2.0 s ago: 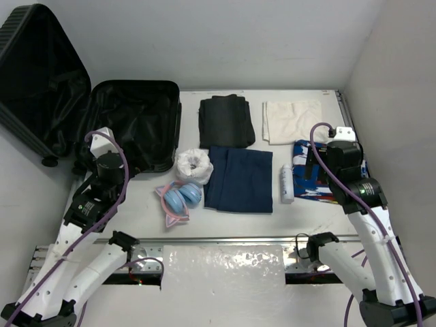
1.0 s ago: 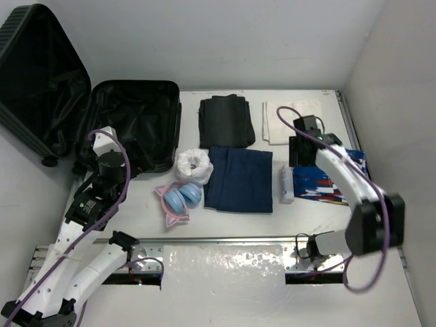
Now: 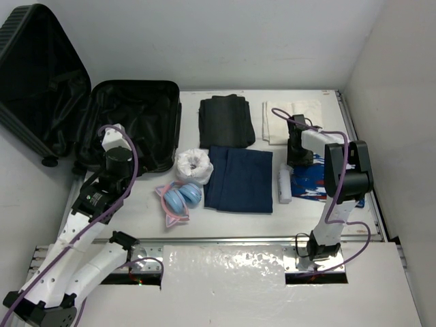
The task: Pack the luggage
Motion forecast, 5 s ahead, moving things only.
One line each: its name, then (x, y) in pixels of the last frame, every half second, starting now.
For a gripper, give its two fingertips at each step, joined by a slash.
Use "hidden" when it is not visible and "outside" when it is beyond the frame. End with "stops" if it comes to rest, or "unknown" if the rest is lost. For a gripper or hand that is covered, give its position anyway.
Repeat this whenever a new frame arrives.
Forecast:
blue, red and white patterned garment: (327, 174) (328, 174) (331, 173) (333, 173) (330, 172) (319, 159) (301, 145) (289, 140) (278, 143) (269, 144) (247, 143)
white spray bottle: (284, 184) (286, 184) (288, 184) (288, 184) (287, 184) (287, 184) (285, 184) (284, 185) (292, 185) (299, 186) (305, 186)
robot's left gripper: (123, 160)/(149, 152) (124, 160)/(149, 152) (124, 160)/(150, 153) (125, 160)/(150, 153) (125, 160)/(151, 153) (163, 155)/(183, 149) (222, 164)/(239, 170) (272, 144)/(292, 155) (273, 148)/(298, 157) (275, 150)/(276, 150) (241, 145)/(242, 145)
robot's right gripper: (297, 167)/(307, 167) (302, 168)/(303, 168) (308, 167)/(309, 167) (312, 164)/(312, 164) (309, 163)/(309, 163) (317, 147)/(317, 147) (313, 129)/(313, 129) (298, 125)/(298, 125) (285, 126)/(285, 126) (272, 127)/(272, 127) (263, 122)/(276, 121)

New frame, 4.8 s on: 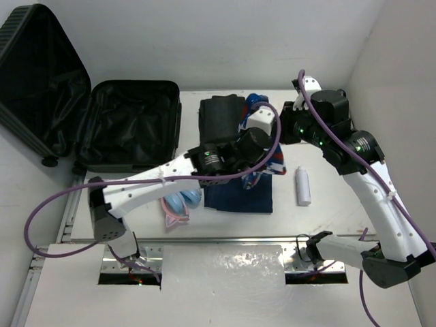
blue, red and white patterned garment: (262, 142) (228, 144) (185, 120) (165, 93) (109, 76) (122, 75) (132, 81) (133, 109) (140, 127) (144, 131) (144, 131)
robot's left gripper: (262, 148)/(262, 148) (222, 133)/(222, 133) (173, 95)/(173, 95) (146, 72)/(146, 72) (115, 52)/(115, 51) (131, 56)/(131, 55) (130, 60)/(131, 60) (127, 98)/(127, 98) (143, 146)/(154, 136) (134, 125)/(145, 116) (145, 135)/(166, 124)
robot's right gripper: (269, 127)/(270, 127) (270, 112)/(291, 110) (284, 120)/(313, 119) (281, 133)/(310, 129) (276, 135)/(304, 131) (271, 141)/(297, 136) (267, 145)/(293, 139) (265, 147)/(290, 141) (263, 152)/(287, 146) (260, 156)/(283, 150) (247, 191)/(266, 178)

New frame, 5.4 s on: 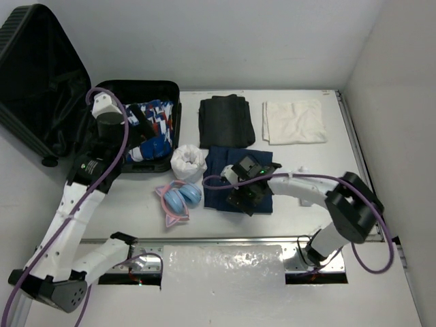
navy folded garment: (239, 180) (239, 178) (242, 174) (243, 176) (246, 179) (248, 180) (252, 169) (210, 113) (159, 107) (145, 127) (143, 132)
robot's left gripper: (122, 134)/(147, 122) (118, 144)/(144, 134) (147, 154)/(167, 146) (211, 176)/(231, 167) (225, 170)/(244, 158) (237, 167)/(241, 165) (247, 152)/(249, 152) (207, 82)/(209, 82) (131, 111)/(133, 110) (128, 136)/(129, 134) (119, 154)/(128, 134)
robot's right gripper: (247, 211)/(258, 191) (248, 202)/(250, 200) (254, 193)/(255, 192) (243, 189)/(244, 188) (244, 191)/(244, 191) (243, 192)/(245, 192) (249, 183)/(268, 173) (266, 168)/(290, 159) (265, 170)/(289, 161) (263, 172)/(286, 162) (259, 174)/(281, 164)

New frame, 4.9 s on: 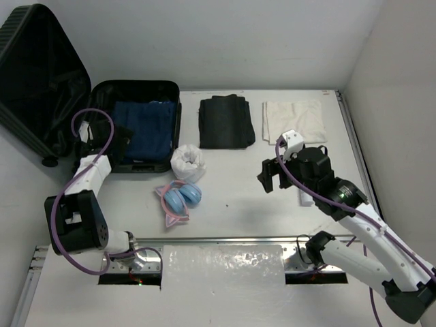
dark grey folded garment: (226, 122) (226, 122) (226, 122) (226, 122) (226, 121) (228, 124) (233, 136) (238, 156) (238, 163) (241, 161) (245, 162)
robot's left gripper: (119, 154)/(129, 134) (87, 124)/(102, 102) (158, 120)/(166, 115) (149, 119)/(165, 106) (117, 109)/(135, 91) (124, 138)/(146, 126) (128, 149)/(150, 140) (126, 158)/(149, 149) (127, 158)/(150, 150) (131, 158)/(153, 148) (196, 159)/(215, 147)
robot's right gripper: (259, 174)/(281, 164) (255, 174)/(277, 163) (250, 168)/(272, 159) (239, 161)/(259, 151) (230, 152)/(240, 135) (231, 141)/(231, 140) (245, 159)/(245, 159) (224, 175)/(241, 170) (236, 192)/(247, 177) (243, 184)/(243, 184) (246, 175)/(246, 175)

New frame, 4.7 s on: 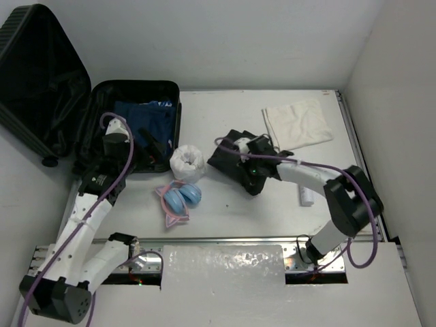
dark grey folded garment: (243, 160) (246, 163) (247, 164) (240, 135) (214, 104) (137, 102) (126, 90) (131, 100) (138, 126) (138, 130) (138, 131)
robot's left gripper: (144, 157)/(164, 146) (213, 161)/(231, 148) (230, 167)/(248, 153) (239, 159)/(241, 158) (204, 95)/(206, 94) (119, 125)/(120, 123) (122, 90)/(122, 88) (138, 122)/(139, 120) (134, 136)/(135, 134) (111, 149)/(126, 130) (119, 106)/(131, 93)
robot's right gripper: (247, 180)/(247, 180) (246, 179)/(246, 179) (245, 179)/(245, 179) (239, 177)/(257, 168) (255, 168)/(276, 160) (254, 172)/(275, 163) (254, 172)/(275, 163) (253, 175)/(273, 166) (250, 176)/(270, 167) (248, 178)/(268, 169) (245, 175)/(264, 166)

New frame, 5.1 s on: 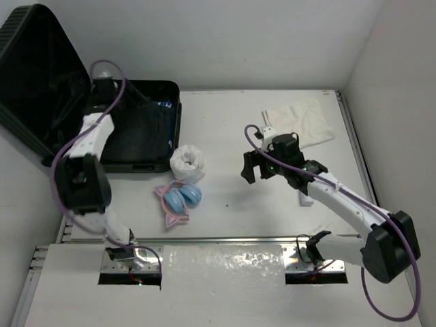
cream folded cloth: (298, 125) (298, 125) (298, 125) (295, 126) (277, 133) (247, 143) (240, 145) (240, 145) (240, 146) (246, 145) (248, 149)
robot's left gripper: (135, 111)/(146, 100) (142, 118)/(157, 105) (110, 103)/(129, 87) (116, 133)/(138, 121) (117, 146)/(140, 135) (118, 147)/(140, 137) (121, 146)/(143, 136) (124, 146)/(145, 136) (166, 143)/(187, 136) (211, 157)/(229, 146) (227, 150)/(242, 136)
robot's right gripper: (242, 173)/(262, 164) (240, 174)/(259, 165) (257, 137)/(278, 132) (277, 141)/(278, 140) (234, 141)/(238, 142) (222, 133)/(242, 128) (249, 170)/(259, 153) (255, 162)/(256, 160) (250, 164)/(250, 164) (242, 154)/(242, 154) (243, 160)/(243, 160)

